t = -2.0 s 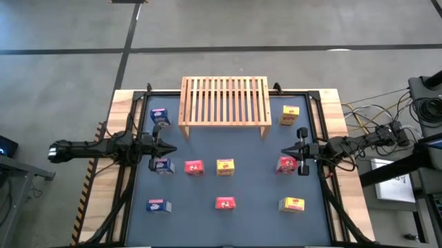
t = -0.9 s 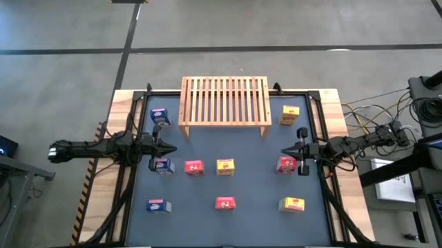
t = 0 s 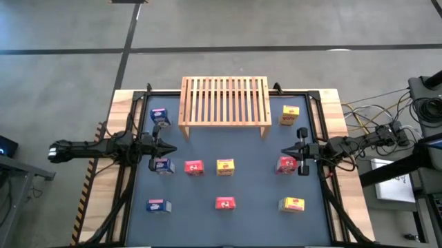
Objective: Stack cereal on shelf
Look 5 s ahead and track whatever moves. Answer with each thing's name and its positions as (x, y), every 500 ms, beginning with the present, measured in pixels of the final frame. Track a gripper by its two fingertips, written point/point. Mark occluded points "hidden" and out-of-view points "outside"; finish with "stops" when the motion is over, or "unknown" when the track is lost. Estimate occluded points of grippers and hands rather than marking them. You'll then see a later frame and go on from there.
robot's right gripper: (278, 154)/(278, 154) (278, 154)/(278, 154) (278, 154)/(278, 154) (278, 154)/(278, 154) (278, 154)/(278, 154) (278, 154)/(278, 154) (281, 150)/(281, 150) (288, 144)/(288, 144) (292, 141)/(292, 141) (299, 131)/(299, 131) (296, 129)/(296, 129)

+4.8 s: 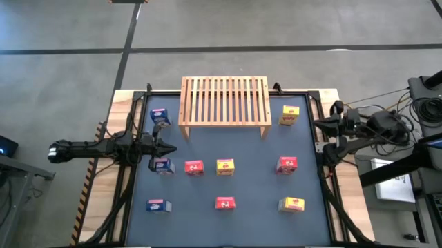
robot's right gripper: (302, 127)/(302, 127) (286, 146)/(286, 146) (294, 162)/(294, 162) (296, 169)/(296, 167) (295, 170)/(296, 159) (293, 170)/(295, 154) (291, 170)/(294, 155) (290, 169)/(293, 155) (288, 171)/(291, 158) (288, 171)/(290, 159) (288, 169)/(289, 162)

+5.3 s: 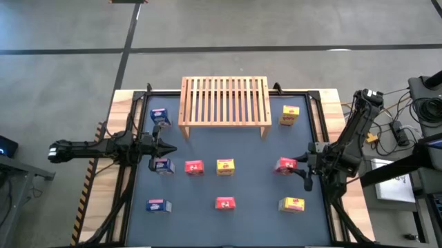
red cereal box: (286, 166) (285, 157) (273, 149) (261, 142) (250, 130) (250, 97) (252, 83) (256, 79) stops
robot's right gripper: (288, 169)/(289, 162) (289, 162)/(291, 154) (286, 151)/(289, 143) (265, 162)/(267, 153) (254, 132)/(255, 123) (251, 97)/(252, 89) (250, 81)/(251, 75) (259, 75)/(259, 69) (257, 76)/(258, 69) (260, 76)/(260, 67) (269, 70)/(272, 60)

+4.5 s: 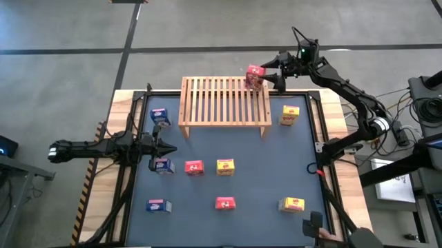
robot's right gripper: (260, 76)/(261, 67) (269, 70)/(272, 60) (272, 77)/(276, 69) (266, 83)/(270, 76) (259, 84)/(262, 77) (258, 85)/(261, 78) (256, 84)/(263, 74) (255, 83)/(262, 73) (249, 84)/(255, 75) stops

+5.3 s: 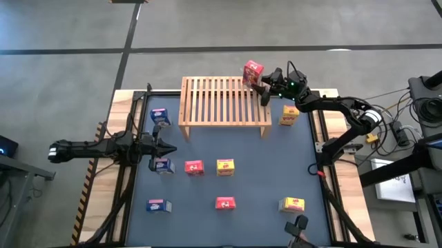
robot's right gripper: (251, 84)/(255, 77) (254, 87)/(256, 80) (258, 86)/(258, 79) (256, 87)/(257, 80) (256, 85)/(256, 78) (255, 86)/(256, 77) (262, 87)/(263, 77) (271, 92)/(273, 81) (271, 115)/(271, 103) (276, 148)/(271, 134) (271, 161)/(266, 148)

